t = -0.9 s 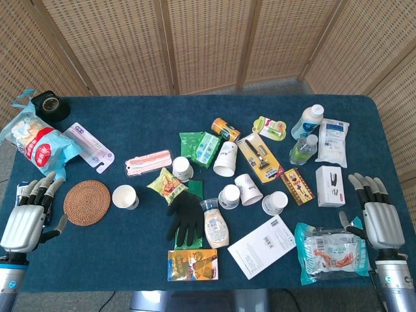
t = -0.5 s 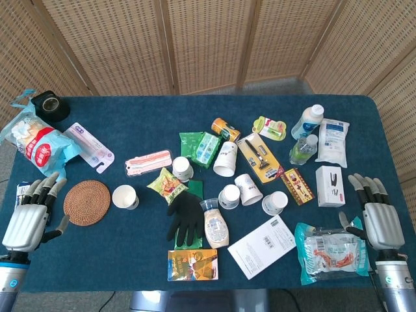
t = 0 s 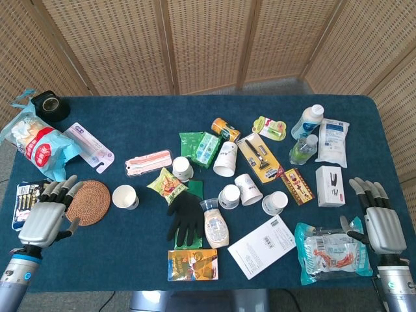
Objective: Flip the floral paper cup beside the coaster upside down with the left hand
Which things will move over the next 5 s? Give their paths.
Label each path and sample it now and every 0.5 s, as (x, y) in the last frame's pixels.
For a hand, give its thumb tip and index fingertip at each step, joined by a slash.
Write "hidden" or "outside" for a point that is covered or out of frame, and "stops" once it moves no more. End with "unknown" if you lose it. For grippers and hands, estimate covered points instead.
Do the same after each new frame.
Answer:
floral paper cup: (125, 198) (125, 198) (125, 198) (125, 198) (124, 197) (118, 192) (124, 195) (130, 196) stops
left robot hand: (78, 219)/(83, 183) (103, 217)/(110, 183) (116, 215)/(125, 183) (126, 212)/(134, 183) (123, 209)/(132, 186) (116, 203)/(128, 181) (122, 206)/(135, 187) (134, 205)/(149, 183) (133, 204)/(149, 176) (113, 206)/(126, 175) (107, 206)/(120, 176)
right robot hand: (343, 217)/(351, 181) (348, 220)/(358, 184) (352, 221)/(363, 185) (353, 222)/(364, 186) (352, 223)/(363, 186) (352, 222)/(363, 186) (355, 223)/(366, 186) (357, 223)/(368, 187) (354, 221)/(365, 185) (349, 220)/(358, 183) (348, 220)/(356, 184)

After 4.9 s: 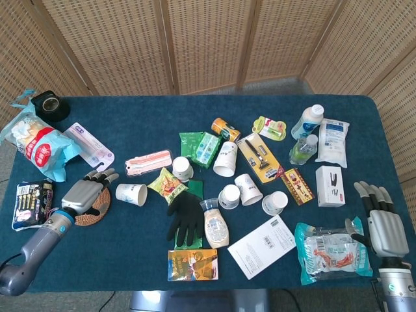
floral paper cup: (131, 194) (131, 194) (131, 194) (126, 187) (121, 181) (121, 187) (126, 192) (131, 195) (134, 197) stops
left robot hand: (105, 206)/(118, 175) (114, 206)/(126, 178) (118, 204)/(129, 181) (112, 196)/(124, 175) (106, 188)/(120, 169) (108, 193)/(123, 176) (115, 198)/(129, 181) (120, 199)/(134, 178) (114, 200)/(128, 173) (88, 205)/(99, 171) (72, 207)/(75, 172)
right robot hand: (347, 220)/(356, 184) (350, 220)/(359, 184) (351, 221)/(361, 185) (352, 221)/(363, 185) (353, 222)/(363, 186) (354, 222)/(364, 186) (356, 223)/(366, 188) (358, 223)/(369, 187) (358, 221)/(369, 185) (359, 218)/(369, 182) (361, 218)/(371, 182)

